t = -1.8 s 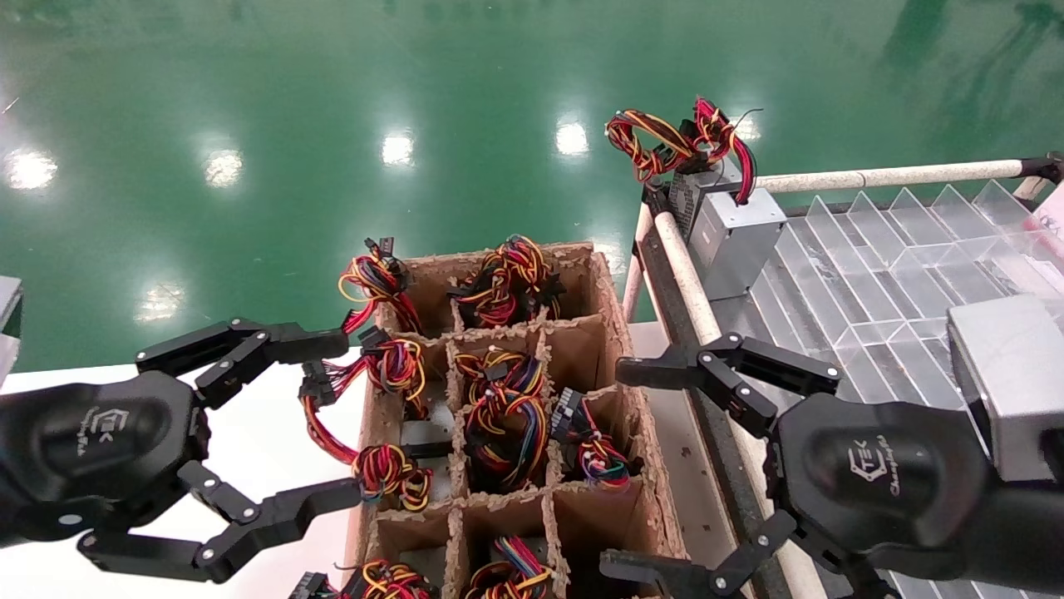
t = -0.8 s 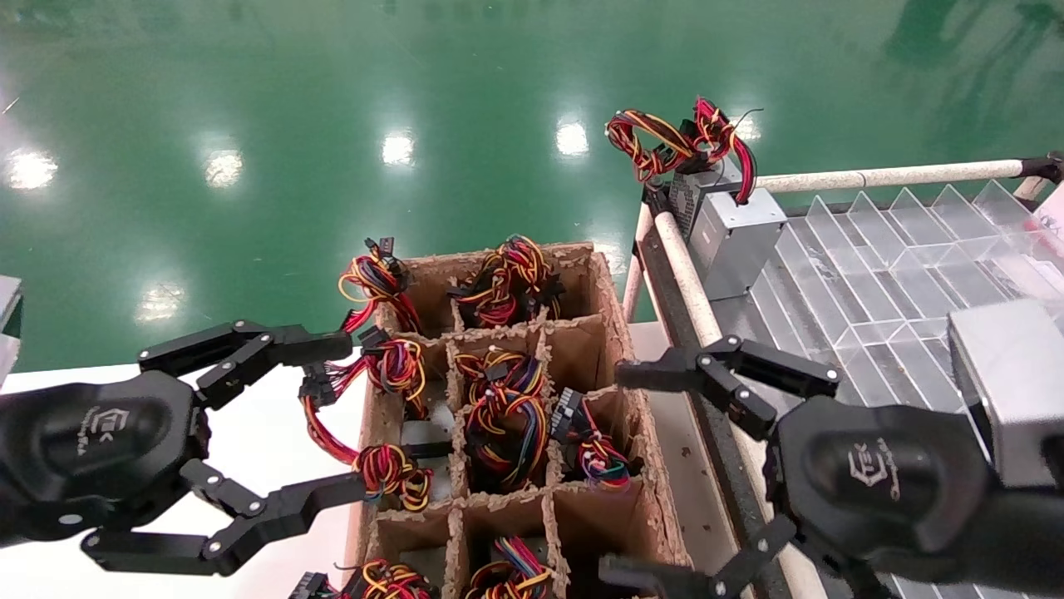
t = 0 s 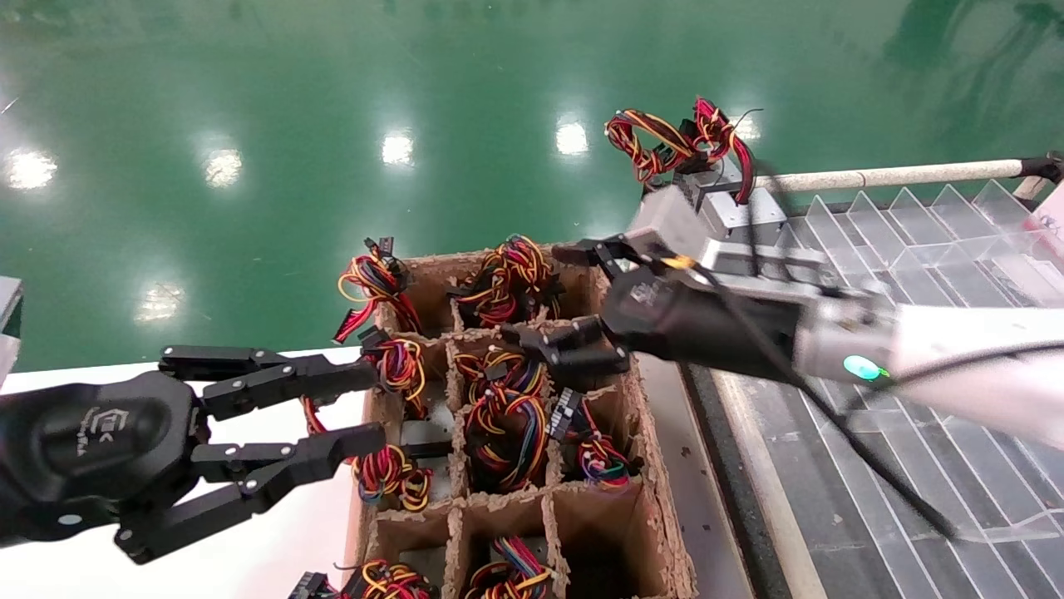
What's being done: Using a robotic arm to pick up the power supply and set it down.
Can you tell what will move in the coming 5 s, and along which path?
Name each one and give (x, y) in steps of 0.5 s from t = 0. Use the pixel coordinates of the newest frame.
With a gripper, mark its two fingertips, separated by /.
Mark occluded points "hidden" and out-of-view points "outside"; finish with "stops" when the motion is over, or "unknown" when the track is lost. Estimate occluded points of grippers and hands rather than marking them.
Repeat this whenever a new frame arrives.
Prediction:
grey power supply with coloured cables: (549, 306) (549, 306) (549, 306) (549, 306) (558, 293) (578, 244) (688, 204) (816, 251) (780, 276) (746, 269) (745, 276)
robot's left gripper: (376, 439)/(369, 365) (380, 410)/(378, 388) stops
robot's right gripper: (535, 322)/(573, 261) (510, 288)/(550, 240) (505, 292)/(537, 254) (513, 281)/(530, 262) (533, 257)/(538, 251) (589, 100)/(594, 94) (760, 25)/(766, 17) (896, 90)/(903, 84) (807, 132)/(812, 127) (763, 168)/(768, 164) (762, 167)/(769, 163)

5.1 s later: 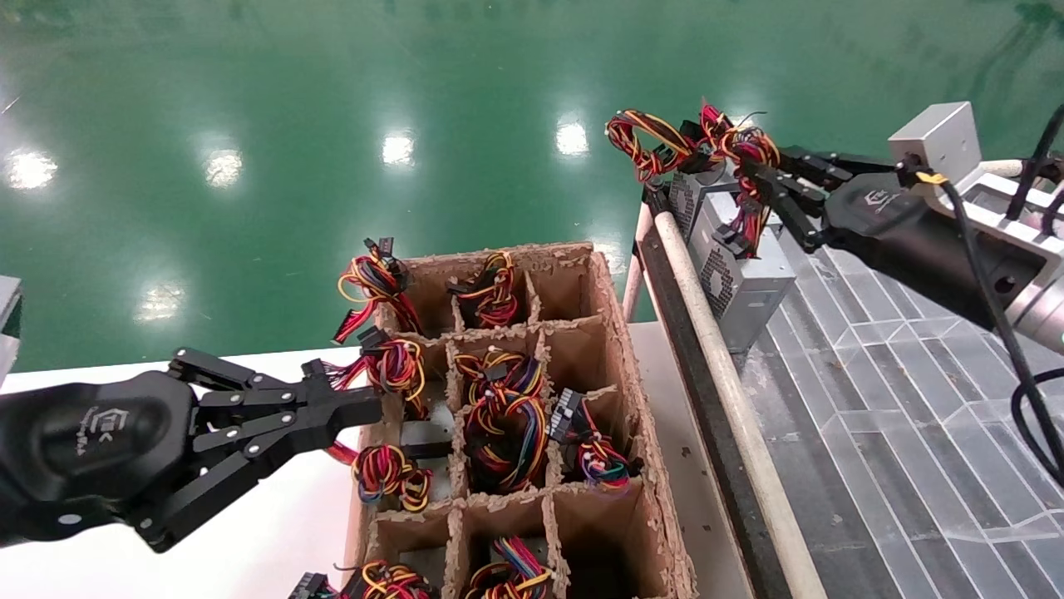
robot's left gripper: (380, 402)/(379, 395) (380, 402)/(379, 395) (380, 402)/(379, 395) (380, 410)/(378, 387) (375, 439)/(369, 364) (362, 471)/(353, 344) (355, 483)/(346, 337) stops
robot's right gripper: (762, 164)/(770, 158) (743, 147)/(770, 124) (698, 192)/(744, 138) (665, 266)/(710, 189) (641, 357)/(674, 260) (632, 483)/(648, 353) (637, 567)/(640, 411) (635, 553)/(641, 402) (635, 547)/(642, 397) stops

